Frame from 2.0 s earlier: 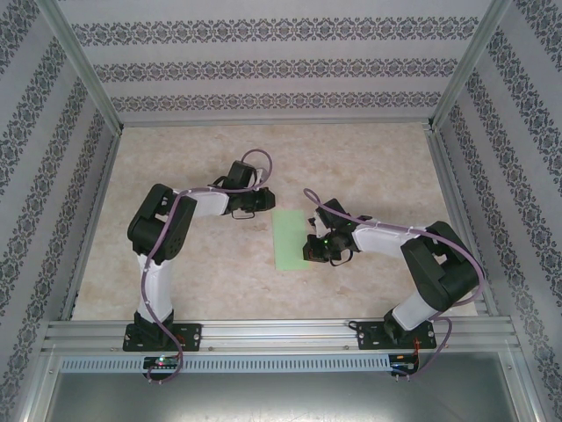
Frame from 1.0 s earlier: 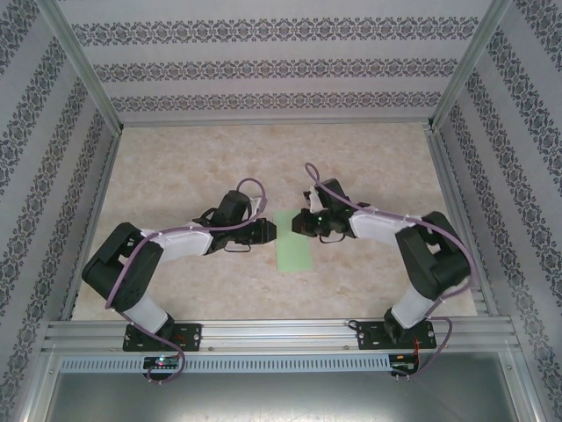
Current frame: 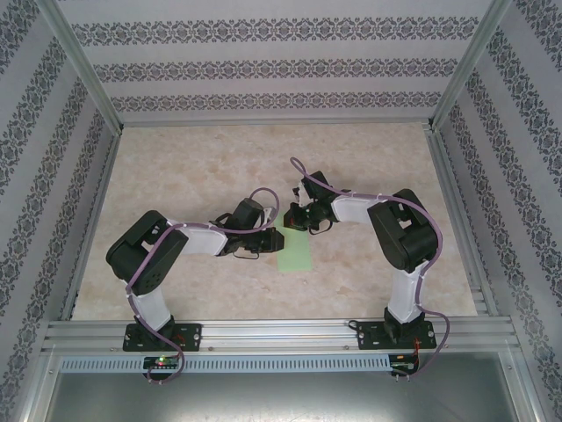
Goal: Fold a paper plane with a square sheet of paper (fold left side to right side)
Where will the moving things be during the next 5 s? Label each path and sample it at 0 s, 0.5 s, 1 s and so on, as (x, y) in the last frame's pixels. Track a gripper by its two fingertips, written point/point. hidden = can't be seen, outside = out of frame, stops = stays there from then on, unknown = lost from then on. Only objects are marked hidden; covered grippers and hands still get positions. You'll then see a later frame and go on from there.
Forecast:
robot's left gripper: (282, 245)/(285, 245) (283, 250)/(286, 251) (279, 264)/(282, 265) (285, 255)/(288, 255) (282, 263)/(286, 263) (277, 278)/(280, 279) (271, 244)/(276, 244) (272, 230)/(280, 229) (285, 225)/(291, 225) (291, 222)/(297, 221) (291, 215)/(298, 216)
robot's right gripper: (285, 226)/(285, 226) (285, 226)/(285, 226) (285, 226)/(285, 226) (285, 226)/(285, 226) (286, 226)/(286, 226) (286, 226)/(286, 226) (293, 215)/(295, 216) (298, 192)/(311, 194) (317, 223)/(340, 228) (316, 230)/(338, 237) (319, 232)/(343, 238)

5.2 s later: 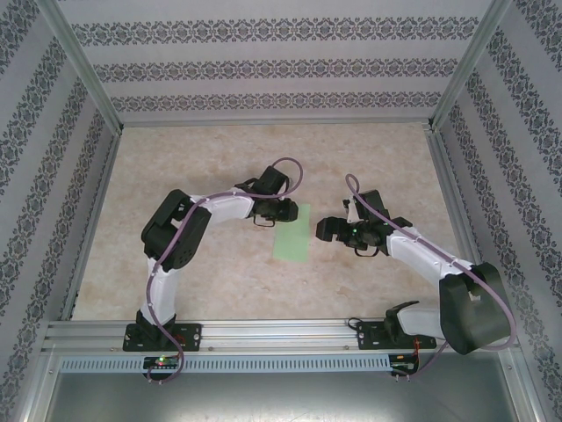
robot's left gripper: (286, 215)/(294, 215) (274, 214)/(284, 215) (275, 228)/(282, 227) (274, 235)/(279, 234) (274, 235)/(279, 235) (274, 235)/(279, 235) (267, 225)/(278, 225) (269, 242)/(283, 251) (295, 249)/(312, 263) (292, 249)/(310, 266) (295, 249)/(303, 258)
robot's right gripper: (319, 232)/(343, 239) (315, 235)/(335, 242) (308, 237)/(326, 243) (306, 235)/(323, 241) (298, 240)/(312, 246) (294, 242)/(306, 248) (290, 235)/(301, 243) (287, 216)/(297, 224) stops

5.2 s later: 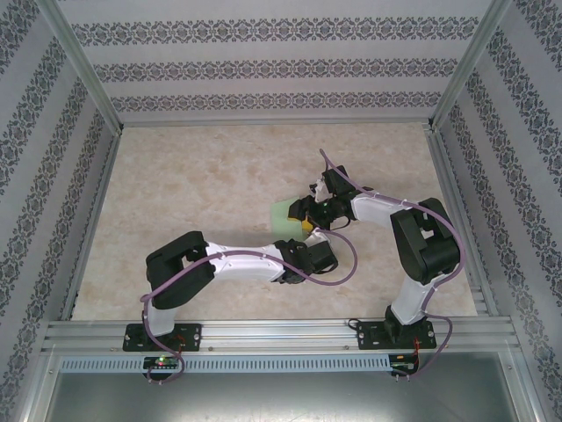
robot's left gripper: (296, 251)/(300, 255) (290, 249)/(291, 250) (284, 244)/(285, 244) (280, 239)/(280, 239) stops
robot's right gripper: (288, 218)/(298, 226) (291, 212)/(301, 219) (310, 216)/(317, 220) (301, 250)/(301, 250) stops

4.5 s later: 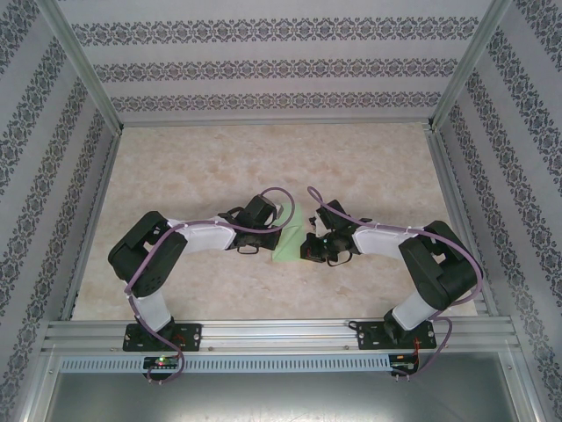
robot's left gripper: (276, 237)/(276, 237) (276, 238)/(277, 238) (277, 238)/(277, 238) (277, 238)/(277, 238) (277, 238)/(277, 239) (275, 236)/(279, 237) (279, 240)/(284, 241) (283, 253)/(287, 253) (281, 254)/(285, 254) (280, 256)/(283, 256) (274, 262)/(277, 263)
robot's right gripper: (302, 257)/(302, 257) (302, 254)/(302, 254) (290, 234)/(291, 234) (285, 233)/(285, 233) (289, 237)/(289, 237) stops

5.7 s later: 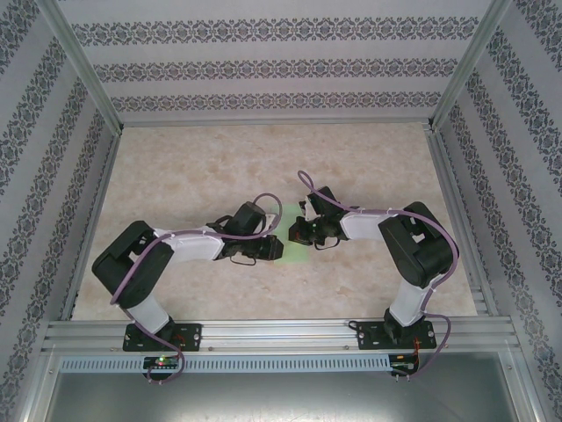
robot's right gripper: (290, 239)/(290, 239) (291, 234)/(291, 234) (285, 246)/(285, 246) (287, 246)/(288, 246) (292, 242)/(293, 242) (305, 233)/(305, 233) (312, 224)/(312, 224) (295, 239)/(295, 239) stops

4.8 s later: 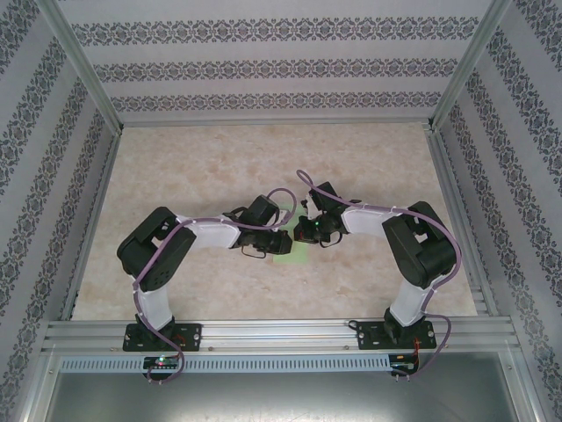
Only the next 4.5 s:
light green paper: (290, 233) (290, 234) (291, 233) (292, 234) (292, 234) (292, 234) (291, 233) (291, 225) (297, 180) (278, 164)
robot's left gripper: (288, 249)/(290, 249) (279, 257)/(282, 258) (269, 263)/(273, 264) (267, 234)/(278, 234) (281, 235)/(285, 234) (279, 231)/(280, 231) (277, 233)/(278, 233) (267, 226)/(279, 225) (247, 204)/(266, 200) (263, 187)/(271, 191)
robot's right gripper: (296, 239)/(296, 239) (297, 240)/(297, 240) (297, 237)/(299, 237) (314, 217)/(331, 222) (321, 217)/(337, 226) (303, 226)/(318, 233) (285, 232)/(296, 236) (289, 236)/(289, 236) (299, 190)/(299, 190) (283, 181)/(283, 181)

